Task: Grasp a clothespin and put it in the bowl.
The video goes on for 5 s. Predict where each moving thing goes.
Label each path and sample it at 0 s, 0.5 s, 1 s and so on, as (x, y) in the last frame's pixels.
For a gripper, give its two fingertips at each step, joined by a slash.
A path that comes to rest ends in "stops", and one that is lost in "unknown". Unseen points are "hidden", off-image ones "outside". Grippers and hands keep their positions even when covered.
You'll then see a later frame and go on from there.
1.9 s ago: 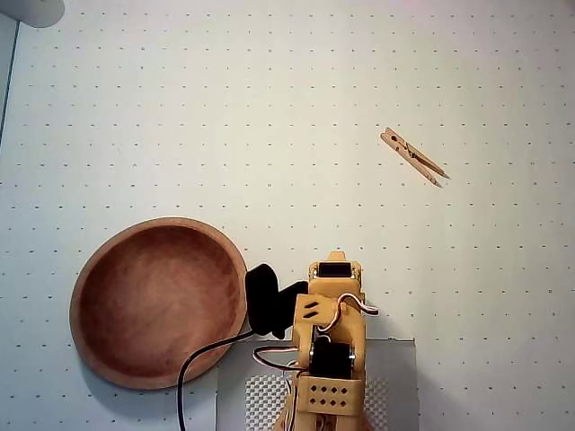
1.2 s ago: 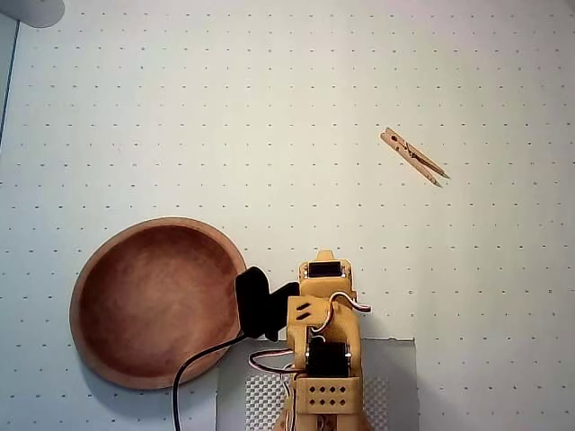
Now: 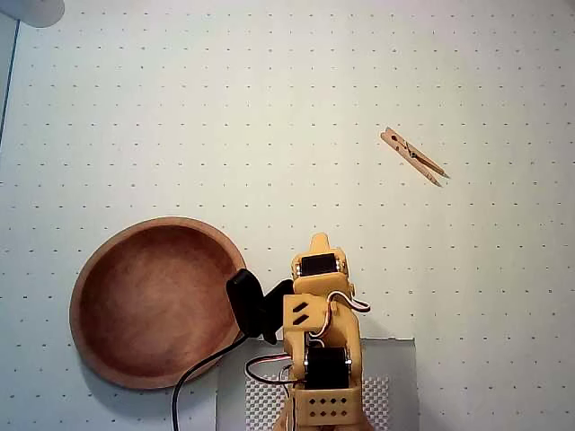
gripper: (320, 235)/(320, 235) (324, 224)/(324, 224) (327, 237)/(327, 237) (352, 257)/(352, 257) (383, 242)/(383, 242) (404, 186)/(404, 186) (411, 175)/(411, 175) (411, 173)/(411, 173) (408, 188)/(408, 188) (441, 179)/(441, 179) (455, 183)/(455, 183)

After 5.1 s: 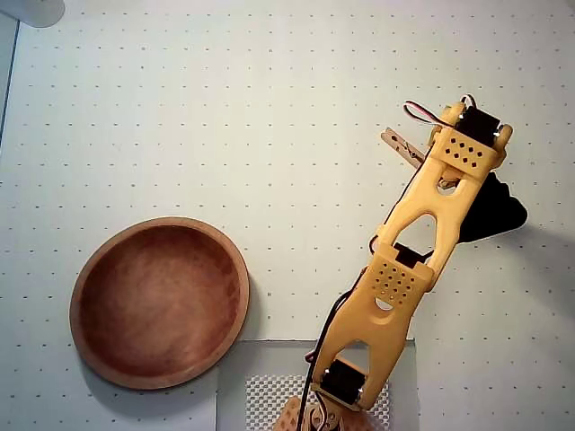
gripper: (460, 177)/(460, 177) (476, 174)/(476, 174) (458, 163)/(458, 163) (416, 146)/(416, 146) (410, 165)/(410, 165) (417, 170)/(417, 170) (422, 152)/(422, 152) (424, 146)/(423, 148) (424, 147)/(405, 164) (424, 147)/(401, 168) (429, 159)/(408, 181)

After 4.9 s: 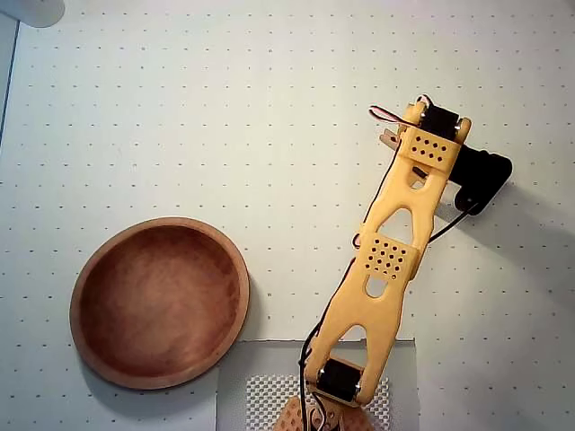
gripper: (429, 159)/(408, 181) (433, 160)/(411, 183) (451, 168)/(429, 190) (459, 159)/(437, 181) (451, 150)/(428, 171) (442, 153)/(420, 175) (434, 150)/(411, 170) (435, 153)/(412, 173) (435, 153)/(412, 173) (432, 156)/(418, 167) (431, 157)/(422, 165)

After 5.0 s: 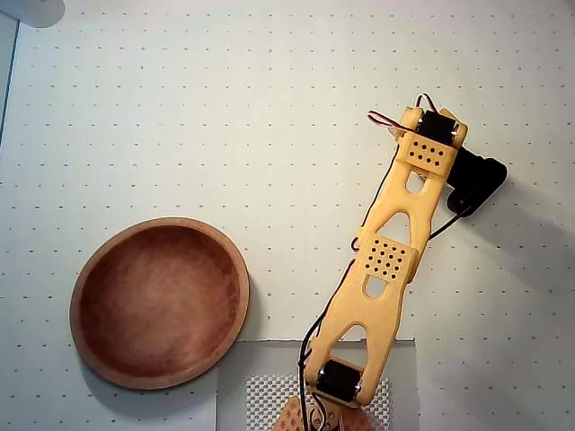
wooden clothespin: (421, 154) (422, 154) (420, 138) (393, 96) (309, 151) (225, 224) (175, 263) hidden hidden hidden hidden
gripper: (431, 157)/(422, 165) (432, 154)/(423, 161) (432, 126)/(422, 133) (410, 91)/(398, 99) (321, 154)/(309, 161) (245, 229)/(233, 237) (191, 270)/(179, 279) (185, 299)/(174, 309) (185, 307)/(175, 317) (170, 318)/(160, 328) (183, 317)/(173, 327)

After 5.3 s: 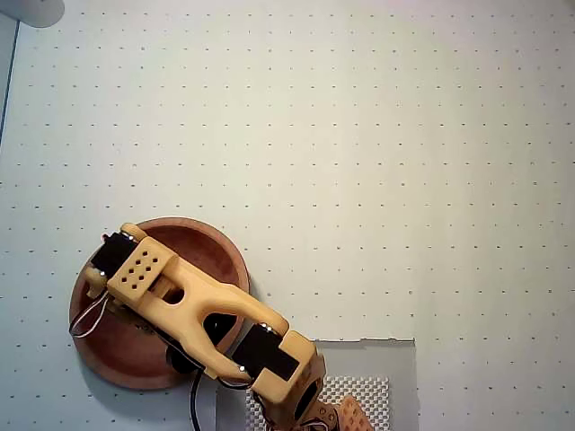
gripper: (186, 313)/(177, 322) (186, 313)/(164, 336) (184, 307)/(162, 330) (179, 269)/(179, 269) (281, 203)/(281, 203) (333, 178)/(333, 178) (343, 172)/(343, 172) (340, 205)/(340, 205) (324, 217)/(324, 217) (324, 251)/(324, 251) (324, 253)/(324, 253)

